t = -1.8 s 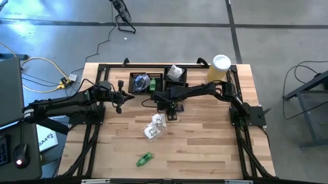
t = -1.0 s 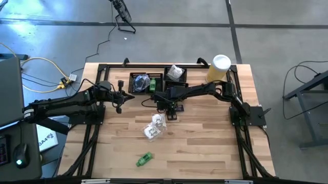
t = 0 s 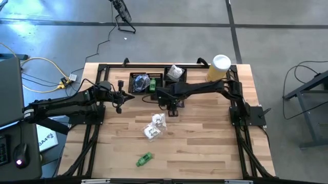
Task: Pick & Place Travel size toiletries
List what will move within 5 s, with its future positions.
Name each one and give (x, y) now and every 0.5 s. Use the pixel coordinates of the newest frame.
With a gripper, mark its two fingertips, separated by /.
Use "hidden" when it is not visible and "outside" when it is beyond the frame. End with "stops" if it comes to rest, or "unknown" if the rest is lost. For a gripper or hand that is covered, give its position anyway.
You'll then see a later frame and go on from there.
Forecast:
small dark toiletry packet: (176, 103) (175, 95) (175, 93) stops
robot's left gripper: (135, 97)/(135, 97) (135, 97)/(135, 97) (134, 97)/(134, 97) (134, 97)/(134, 97) (134, 97)/(134, 97) (134, 98)/(134, 98) (134, 98)/(134, 98) (134, 98)/(134, 98) (134, 103)/(134, 103) (138, 109)/(138, 109) (140, 114)/(140, 114)
robot's right gripper: (168, 107)/(168, 103) (165, 92)/(165, 87) (167, 88)/(168, 84) (168, 90)/(169, 83) (165, 98)/(165, 97) (161, 109)/(161, 109) (161, 116)/(161, 116) (163, 132)/(163, 132) (163, 132)/(163, 132) (164, 131)/(164, 131) (158, 128)/(158, 128)

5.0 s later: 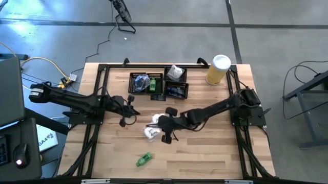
clear bag of cotton balls: (159, 121) (159, 121) (159, 121) (159, 121) (159, 121) (159, 121) (159, 121) (163, 122) (168, 122) (170, 123) (171, 123)
robot's left gripper: (140, 114)/(140, 114) (140, 114)/(140, 114) (140, 111)/(140, 111) (140, 111)/(140, 111) (138, 113)/(138, 113) (144, 116)/(144, 116) (150, 120)/(150, 120) (156, 120)/(156, 120) (163, 119)/(163, 119) stops
robot's right gripper: (158, 128)/(158, 128) (156, 127)/(156, 127) (158, 124)/(158, 124) (167, 116)/(167, 116) (171, 114)/(171, 114) stops

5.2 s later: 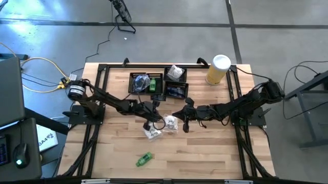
robot's left gripper: (163, 118)/(163, 118) (154, 113)/(154, 113) (145, 107)/(145, 107) (140, 106)/(140, 106) (138, 106)/(138, 106) stops
robot's right gripper: (172, 115)/(172, 115) (172, 113)/(172, 113) (171, 110)/(171, 110) (170, 109)/(170, 109) (174, 114)/(174, 114) (173, 124)/(173, 124) (174, 134)/(174, 134) (174, 138)/(175, 134) (172, 141)/(174, 134) (171, 137)/(172, 131) (170, 133)/(172, 128)

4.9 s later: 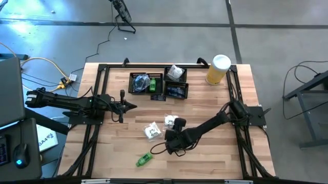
robot's right gripper: (171, 134)/(172, 129) (171, 131)/(171, 130) (171, 129)/(171, 129) (171, 132)/(171, 132) (167, 138)/(167, 138) (166, 134)/(166, 134) (168, 138)/(168, 138) (167, 133)/(167, 133) (165, 136)/(166, 134) (167, 134)/(169, 128) (168, 129)/(170, 124)

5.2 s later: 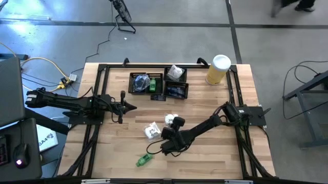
clear bag of cotton balls: (171, 121) (170, 122) (172, 121) (172, 105) (171, 91) (173, 82) (174, 76) (174, 76) (174, 74) stops
robot's left gripper: (137, 108)/(137, 108) (137, 108)/(137, 108) (137, 108)/(137, 108) (137, 108)/(137, 108) (137, 105)/(137, 105) (136, 100)/(136, 100) stops
robot's right gripper: (168, 128)/(170, 124) (168, 128)/(168, 128) (170, 123)/(170, 123) (172, 108)/(172, 108) (176, 83)/(176, 83) (174, 68)/(174, 68) (174, 70)/(174, 70) (174, 69)/(174, 69) (174, 68)/(177, 64) (171, 70)/(173, 66) (163, 90)/(164, 88)

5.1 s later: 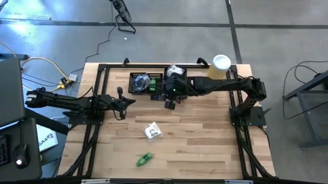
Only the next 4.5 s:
robot's left gripper: (136, 101)/(136, 101) (137, 108)/(137, 108) (135, 117)/(135, 117) (134, 120)/(134, 120) stops
robot's right gripper: (163, 93)/(163, 91) (162, 111)/(162, 110) (162, 127)/(162, 127) (158, 133)/(158, 133) (152, 139)/(152, 139) (148, 141)/(148, 141) (147, 143)/(147, 143) (154, 142)/(154, 142) (154, 143)/(154, 138) (158, 140)/(157, 134)

